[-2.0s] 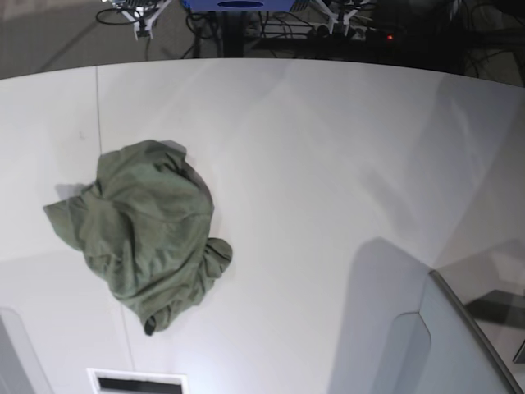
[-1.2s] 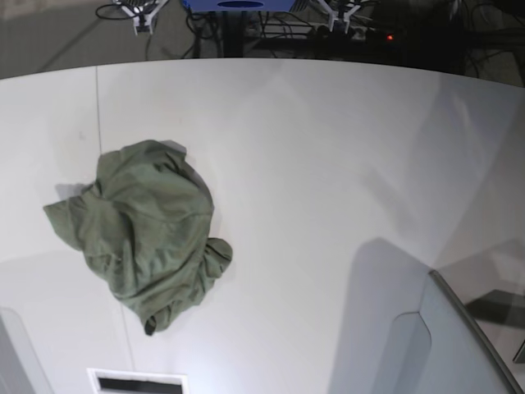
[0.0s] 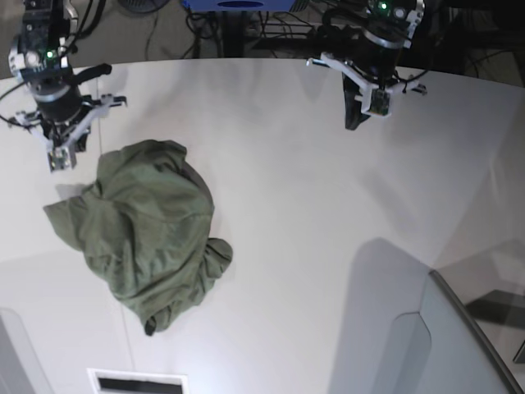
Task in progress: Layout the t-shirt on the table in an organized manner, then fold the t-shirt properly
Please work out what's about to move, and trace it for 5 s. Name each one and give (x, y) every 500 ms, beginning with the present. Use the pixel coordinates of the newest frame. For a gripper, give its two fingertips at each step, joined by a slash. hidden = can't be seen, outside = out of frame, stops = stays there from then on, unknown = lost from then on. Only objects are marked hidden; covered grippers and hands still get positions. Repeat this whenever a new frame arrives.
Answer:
green t-shirt: (144, 230) (144, 230) (144, 230) (144, 230) (144, 230) (144, 230) (144, 230) (149, 229) (155, 228) stops
robot's left gripper: (353, 126)/(353, 126) (367, 162)/(367, 162) (427, 163)/(426, 163) (421, 145)/(420, 145) (421, 160)/(420, 160) (421, 166)/(420, 166) (421, 166)/(420, 166) (420, 157)/(419, 157) (420, 169)/(419, 169) (421, 173)/(420, 173) (377, 208)/(369, 208)
robot's right gripper: (91, 154)/(91, 154) (222, 219)/(189, 244) (232, 230)/(204, 240) (207, 233)/(206, 233) (225, 223)/(224, 223) (253, 210)/(219, 226) (225, 223)/(197, 233) (228, 210)/(226, 210) (200, 234)/(198, 235) (129, 282)/(127, 282) (134, 268)/(132, 268)

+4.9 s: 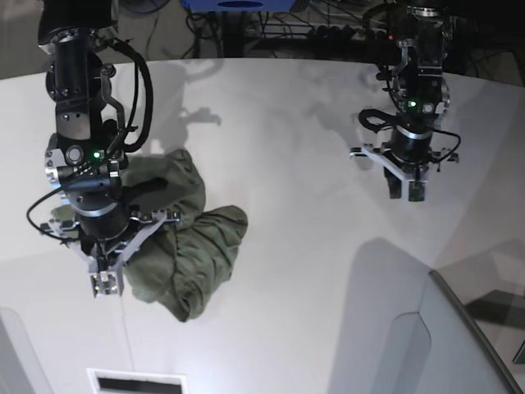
green t-shirt: (157, 230) (157, 230) (157, 230) (152, 226) (154, 209) (146, 189) (131, 167) (123, 166) (110, 167) (107, 167) (105, 167)
robot's left gripper: (396, 195)/(395, 195) (274, 271)/(251, 261) (230, 234)/(212, 223) (237, 253)/(220, 241) (258, 250)/(241, 238) (304, 287)/(285, 278) (189, 266)/(171, 252) (186, 190)/(173, 170) (244, 220)/(227, 202) (389, 222)/(369, 214) (391, 215)/(371, 208)
robot's right gripper: (133, 267)/(131, 267) (151, 259)/(149, 260) (147, 259)/(145, 259) (160, 198)/(158, 199) (153, 131)/(151, 132) (82, 117)/(81, 117) (52, 120)/(51, 120) (35, 169)/(34, 169) (26, 223)/outside (95, 165)/(60, 155) (139, 146)/(108, 133)

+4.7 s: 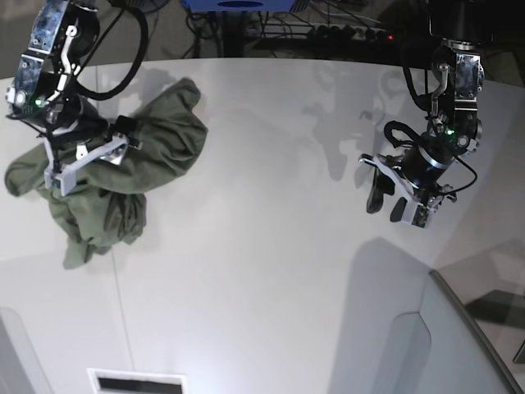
green t-shirt: (106, 167) (105, 167) (104, 167) (93, 168) (76, 168) (66, 163) (65, 164) (64, 164) (61, 167) (53, 179) (52, 187)
robot's left gripper: (393, 218)/(373, 210) (391, 215)/(371, 208) (391, 215)/(371, 208) (391, 215)/(371, 208) (390, 213)/(370, 206) (389, 214)/(369, 207) (389, 215)/(369, 207) (390, 207)/(370, 200) (390, 207)/(370, 201) (390, 207)/(370, 201) (384, 204)/(364, 197)
robot's right gripper: (129, 158)/(97, 145) (149, 150)/(120, 137) (134, 144)/(133, 144) (51, 144)/(50, 144) outside outside (25, 141)/outside (53, 117)/(30, 94) (26, 109)/(25, 108) outside outside

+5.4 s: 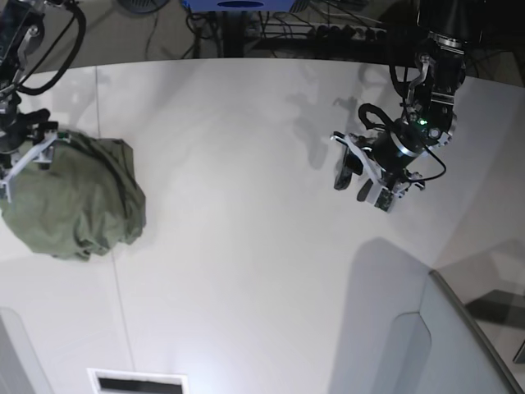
green t-shirt: (52, 187) (52, 187) (52, 187) (53, 187) (56, 191) (69, 204) (93, 202) (100, 200) stops
robot's left gripper: (358, 197)/(338, 187) (358, 196)/(339, 186) (358, 197)/(339, 187) (359, 197)/(339, 187) (358, 197)/(339, 188) (359, 198)/(339, 189) (360, 205)/(340, 196) (323, 213)/(304, 201) (183, 213)/(183, 213) (207, 203)/(207, 203) (234, 202)/(207, 190)
robot's right gripper: (49, 173)/(19, 171) (140, 154)/(110, 167) (144, 153)/(116, 164) (157, 155)/(128, 166) (137, 172)/(136, 173) (209, 272)/(208, 272) (239, 293)/(200, 312) (53, 194)/(26, 194) outside outside (31, 163)/(8, 155)

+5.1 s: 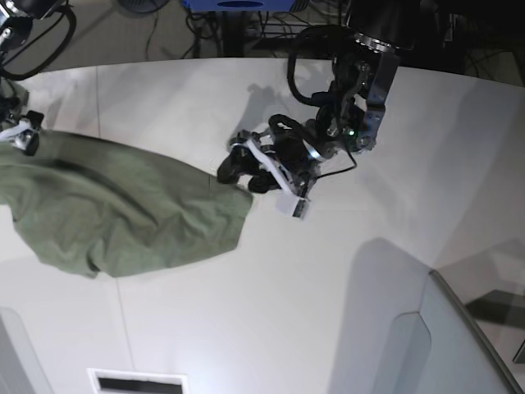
green t-shirt: (100, 200) (100, 200) (99, 204) (100, 205) (100, 205) (100, 202) (90, 210) (72, 225) stops
robot's left gripper: (248, 189)/(222, 181) (221, 176)/(198, 174) (216, 216)/(216, 216) (224, 266)/(224, 266) (399, 209)/(399, 209) (415, 180)/(414, 180) (415, 189)/(415, 189) (417, 173)/(417, 173) (410, 181)/(410, 181) (410, 173)/(410, 173) (411, 173)/(411, 173)
robot's right gripper: (36, 160)/(7, 149) (37, 153)/(8, 143) (37, 152)/(7, 141) (55, 143)/(22, 139) (153, 157)/(116, 177) (145, 170)/(142, 172) (113, 239)/(113, 239) (97, 252)/(69, 264) (182, 211)/(146, 224) (195, 228)/(162, 233) (172, 241)/(172, 241)

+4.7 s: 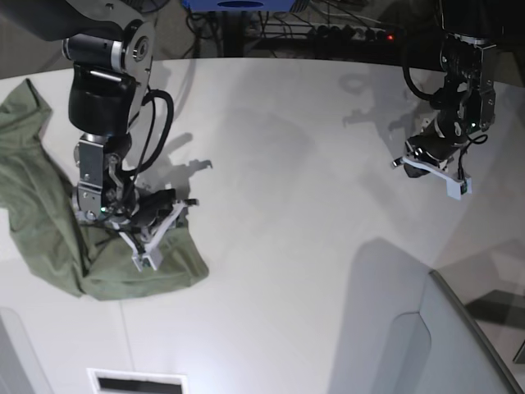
green t-shirt: (72, 223) (71, 225) (71, 226) (71, 226) (71, 226) (71, 226) (71, 226) (72, 224) (88, 212) (88, 205) (86, 203)
robot's left gripper: (410, 173)/(410, 173) (412, 174)/(412, 174) (410, 173)/(410, 173) (405, 182)/(405, 182) (385, 179)/(385, 179) (387, 174)/(387, 174) (391, 169)/(391, 169) (391, 168)/(391, 168) (390, 177)/(390, 177) (382, 183)/(382, 183) (378, 181)/(378, 181)
robot's right gripper: (187, 226)/(178, 227) (194, 277)/(193, 277) (202, 304)/(165, 317) (157, 259)/(126, 285) (171, 263)/(151, 280) (157, 270)/(138, 285) (146, 285)/(141, 289) (163, 278)/(162, 279) (158, 211)/(156, 211) (132, 174)/(130, 175) (102, 191)/(78, 197)

